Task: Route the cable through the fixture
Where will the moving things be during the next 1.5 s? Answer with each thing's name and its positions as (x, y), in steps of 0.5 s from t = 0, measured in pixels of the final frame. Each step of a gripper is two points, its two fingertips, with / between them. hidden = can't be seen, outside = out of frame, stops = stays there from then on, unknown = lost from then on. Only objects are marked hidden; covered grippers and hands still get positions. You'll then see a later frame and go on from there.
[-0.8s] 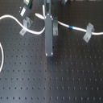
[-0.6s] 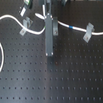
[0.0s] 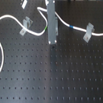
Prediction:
robot gripper: (51, 13)/(51, 11) (57, 14)/(56, 12) (53, 15)/(53, 14) (50, 17)/(50, 15)

